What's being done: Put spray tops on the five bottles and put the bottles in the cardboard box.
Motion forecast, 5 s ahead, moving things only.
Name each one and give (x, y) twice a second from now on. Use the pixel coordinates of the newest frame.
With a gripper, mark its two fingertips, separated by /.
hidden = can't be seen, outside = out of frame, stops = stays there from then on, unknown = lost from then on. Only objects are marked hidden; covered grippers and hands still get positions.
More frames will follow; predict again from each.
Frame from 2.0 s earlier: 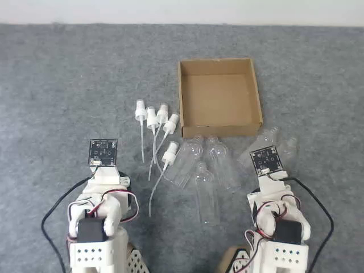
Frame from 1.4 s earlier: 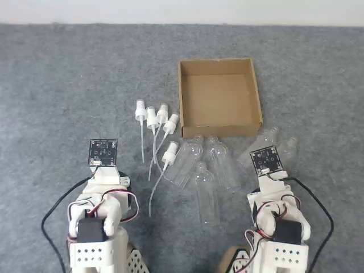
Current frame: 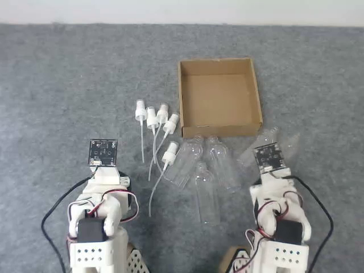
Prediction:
clear plastic bottle: (286, 155) hidden hidden hidden hidden hidden hidden (323, 185) stops
white spray top with tube: (142, 124) (142, 124) (142, 124) (142, 124) (142, 124) (142, 124) (142, 124) (142, 124) (142, 124) (142, 129) (132, 144)
left gripper: (108, 169)/(114, 169) (108, 169)/(114, 169) (108, 169)/(114, 169) (108, 169)/(114, 169) (108, 169)/(114, 169) (105, 169)/(112, 171) (91, 155)/(102, 158) (108, 98)/(124, 100) (115, 104)/(133, 102) (125, 108)/(136, 106) (123, 117)/(134, 117)
right gripper: (263, 169)/(273, 167) (273, 149)/(289, 148) (284, 129)/(305, 129) (293, 138)/(314, 141) (298, 147)/(317, 150) (305, 169)/(326, 161) (313, 183)/(333, 175) (304, 179)/(325, 170) stops

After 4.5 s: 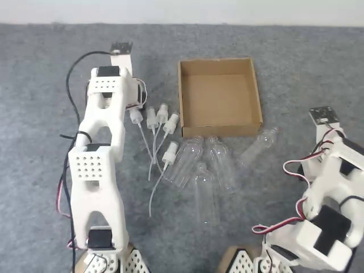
clear plastic bottle: (323, 185) (323, 185) (323, 185) (324, 183) (327, 181) (327, 173) (263, 144) (183, 147) (176, 151) (169, 154) (165, 151)
white spray top with tube: (142, 129) (132, 144) (123, 160) (116, 168) (115, 169) (115, 168) (102, 127) (92, 87) (105, 92) (116, 97) (125, 106)
left gripper: (125, 108)/(136, 106) (123, 117)/(134, 117) (121, 126)/(131, 127) (117, 135)/(126, 137) (115, 139)/(124, 140) (115, 137)/(124, 139) (100, 97)/(111, 98) (79, 50)/(91, 49) (93, 55)/(104, 55) (105, 61)/(116, 61) (115, 71)/(125, 71)
right gripper: (304, 179)/(325, 170) (305, 179)/(326, 170) (306, 178)/(327, 169) (306, 172)/(327, 164) (308, 171)/(329, 163) (307, 166)/(328, 158) (244, 139)/(267, 127) (164, 144)/(185, 124) (154, 150)/(176, 129) (145, 155)/(167, 132) (139, 149)/(162, 128)

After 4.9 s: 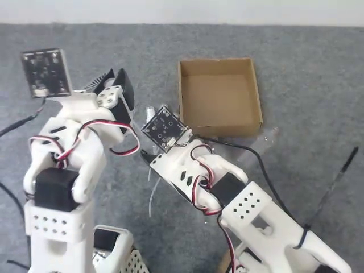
clear plastic bottle: (166, 151) (163, 151) (169, 147) (169, 144) (169, 144) (191, 118) (175, 102) (170, 106) (190, 78) (196, 70) (196, 71)
white spray top with tube: (122, 104) (136, 114) (152, 124) (157, 126) (157, 127) (186, 94) (168, 75) (165, 83) (187, 58) (194, 52) (195, 53)
left gripper: (111, 68)/(122, 68) (128, 80)/(138, 80) (146, 92)/(155, 94) (139, 84)/(163, 86) (129, 82)/(153, 84) (113, 90)/(141, 92) (136, 115)/(171, 131) (138, 117)/(174, 138) (119, 114)/(144, 119) (115, 114)/(128, 114) (115, 114)/(126, 114)
right gripper: (140, 150)/(163, 129) (135, 148)/(156, 126) (143, 148)/(162, 121) (146, 142)/(167, 118) (144, 140)/(167, 119) (169, 106)/(197, 94) (154, 91)/(181, 81) (149, 97)/(175, 87) (171, 68)/(197, 62) (180, 59)/(203, 54) (181, 59)/(204, 55)

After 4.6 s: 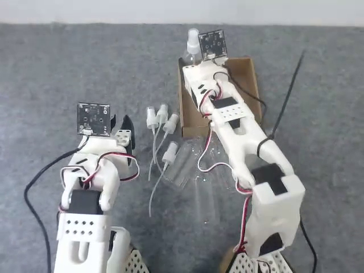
white spray top with tube: (194, 52) (195, 54) (196, 55) (196, 57) (197, 58) stops
right gripper: (180, 58)/(204, 54) (181, 60)/(204, 56) (182, 62)/(205, 58) (182, 60)/(206, 56) (183, 52)/(209, 48) (184, 45)/(212, 41) (205, 73)/(231, 73) (230, 110)/(255, 113) (251, 140)/(273, 148) (271, 149)/(289, 151) (289, 163)/(309, 153)

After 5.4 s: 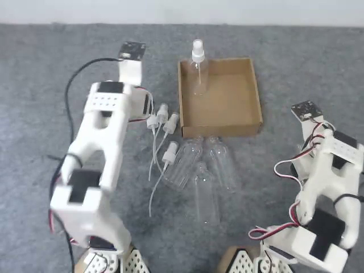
clear plastic bottle: (313, 184) (313, 184) (313, 184) (313, 184) (313, 184) (313, 184) (314, 183) (316, 178) (317, 172) (308, 165) (253, 140)
white spray top with tube: (154, 133) (141, 139) (126, 134) (120, 145) (123, 157) (119, 156) (113, 154) hidden hidden hidden (101, 136)
white spray top with tube: (159, 130) (153, 128) stops
left gripper: (132, 107)/(144, 109) (134, 115)/(146, 117) (126, 111)/(138, 113) (121, 121)/(132, 123) (124, 131)/(134, 133) (121, 130)/(130, 132) (114, 133)/(123, 135) (110, 140)/(119, 142) (110, 140)/(119, 142) (109, 133)/(118, 135) (96, 101)/(108, 100)
right gripper: (295, 175)/(315, 164) (295, 175)/(315, 164) (295, 175)/(315, 164) (295, 175)/(315, 164) (295, 175)/(315, 164) (295, 175)/(315, 164) (296, 171)/(316, 161) (300, 162)/(320, 152) (296, 169)/(316, 159) (286, 162)/(307, 151) (236, 136)/(261, 125)

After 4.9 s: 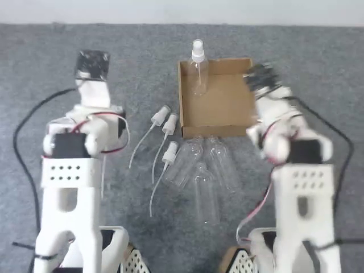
clear plastic bottle: (272, 136) (180, 156) (177, 157) (173, 158) (173, 158) (173, 158) (173, 159) (172, 155) (170, 148) (170, 143) (171, 140)
white spray top with tube: (106, 145) (84, 102) (96, 94) (109, 86) (102, 81) (105, 81) (119, 93) (135, 104) (149, 111) (157, 113) (162, 110)
left gripper: (104, 106)/(114, 107) (64, 77)/(83, 72) (75, 69)/(93, 63) (86, 60)/(104, 54) (77, 55)/(95, 48) (81, 54)/(99, 47) (100, 66)/(117, 61) (118, 80)/(137, 77) (133, 90)/(155, 90) (133, 92)/(155, 93) (123, 88)/(145, 88)
right gripper: (256, 132)/(282, 122) (159, 155)/(181, 135) (153, 159)/(176, 137) (148, 163)/(171, 139) (148, 163)/(171, 139) (148, 163)/(171, 139) (150, 166)/(172, 142) (149, 160)/(171, 136) (147, 147)/(169, 124) (149, 139)/(171, 118) (154, 136)/(176, 116)

